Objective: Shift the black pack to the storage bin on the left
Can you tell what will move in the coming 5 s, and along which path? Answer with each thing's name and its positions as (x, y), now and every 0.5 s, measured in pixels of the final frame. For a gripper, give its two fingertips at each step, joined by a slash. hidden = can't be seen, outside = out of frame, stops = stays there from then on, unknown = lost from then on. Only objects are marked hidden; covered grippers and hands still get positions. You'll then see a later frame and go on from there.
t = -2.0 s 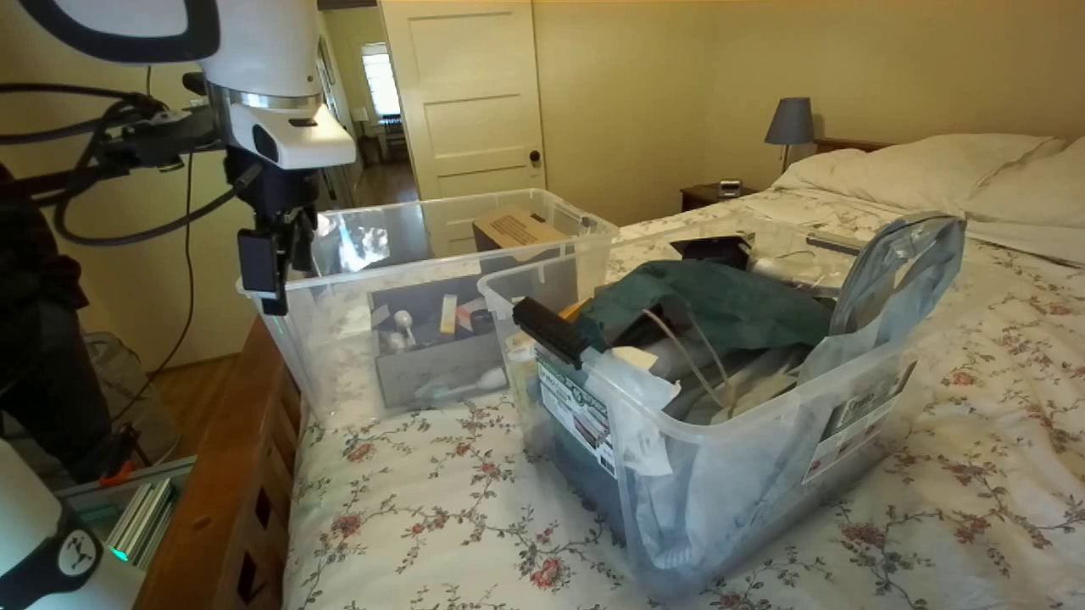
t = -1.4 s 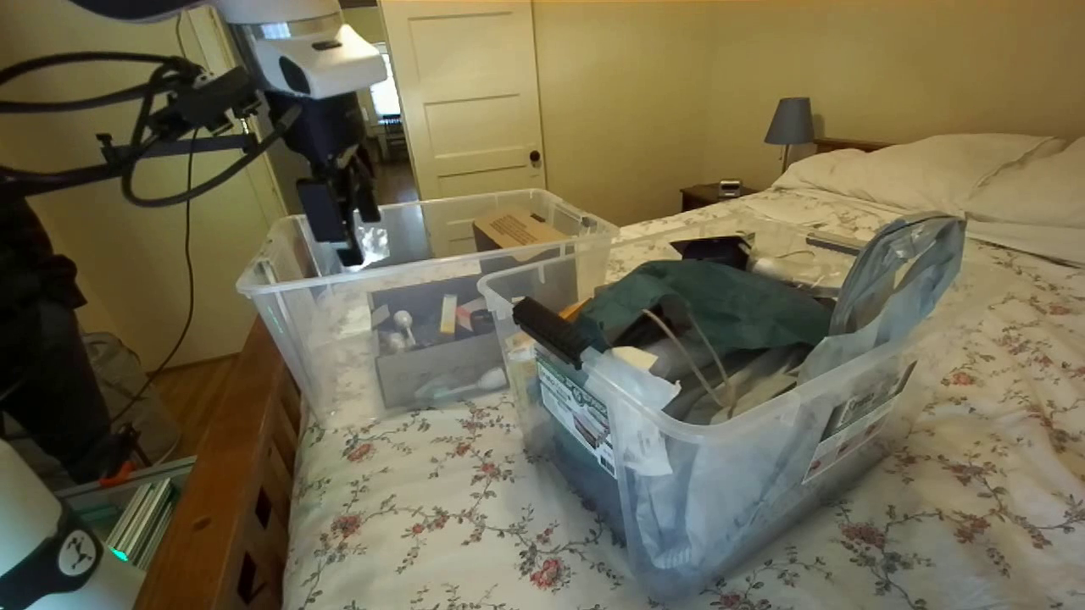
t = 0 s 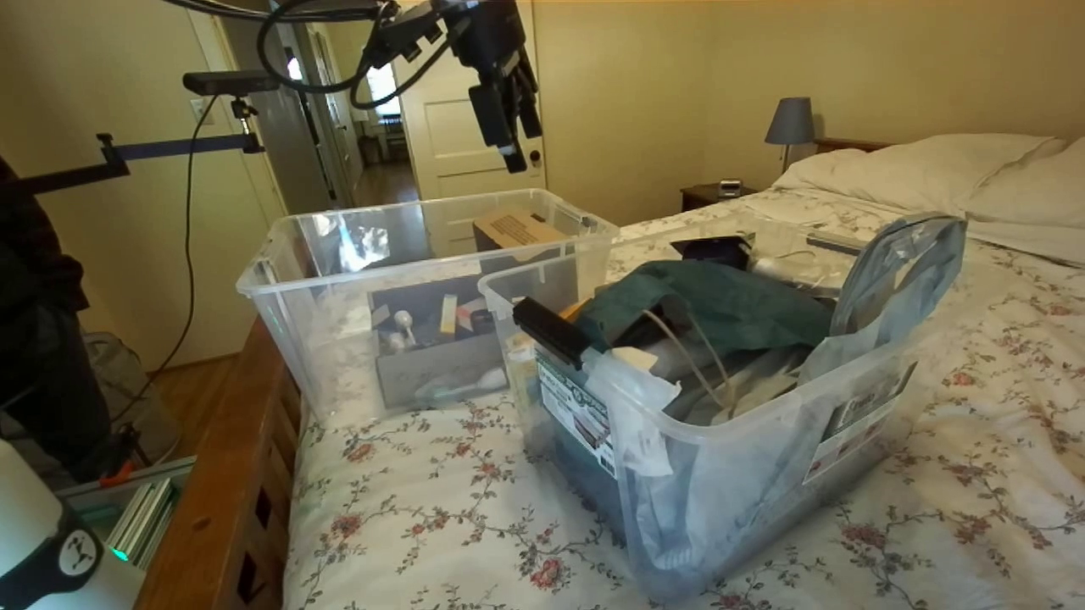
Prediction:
black flat pack with white label: (717, 290) (717, 290) (717, 290) (717, 290) (717, 290) (719, 288) (719, 264) (714, 208) (709, 152) (692, 118) (659, 106)
gripper: (521, 170)/(536, 138) (577, 168)/(607, 136) (632, 205)/(660, 177) (646, 212)/(673, 183) (681, 241)/(707, 207) (725, 264)/(744, 237) (752, 254)/(758, 247) (768, 211)/(768, 210) (765, 116)/(765, 116) (708, 70)/(709, 69) (694, 75)/(694, 74)

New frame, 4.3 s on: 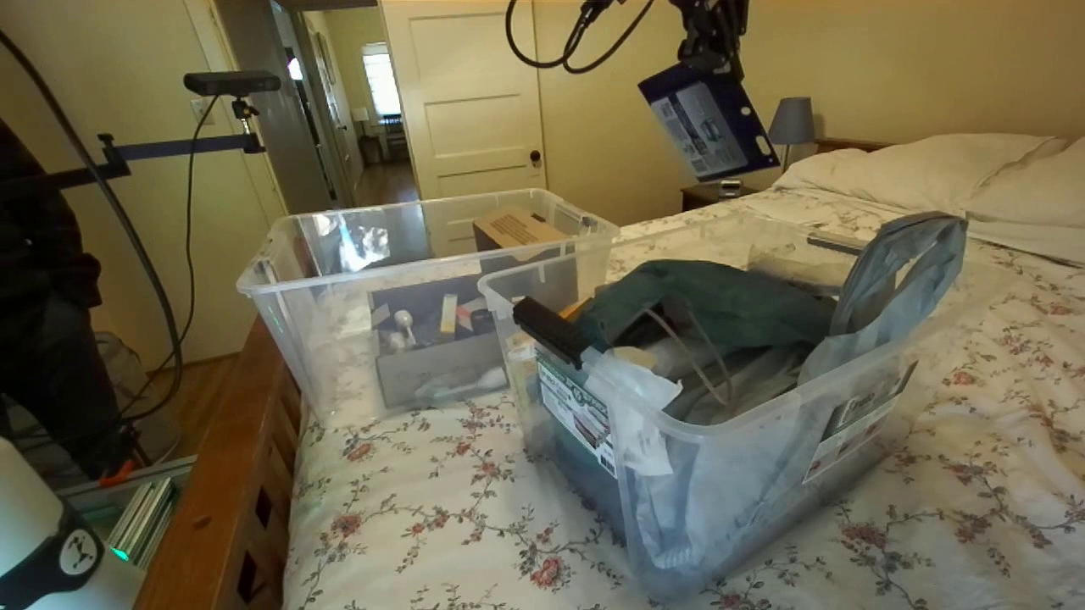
black flat pack with white label: (707, 122) (675, 112) (641, 97) (603, 88) (555, 130) (512, 151) (397, 167) (363, 226) (394, 238) (410, 249) (413, 268)
gripper: (735, 83)/(736, 82) (694, 72)/(694, 71) (670, 66)/(670, 64) (618, 38)/(619, 37) (565, 93)/(566, 91) (523, 108)/(524, 107) (406, 126)/(406, 125) (386, 190)/(387, 189) (413, 185)/(413, 184) (434, 215)/(434, 215) (431, 227)/(430, 222)

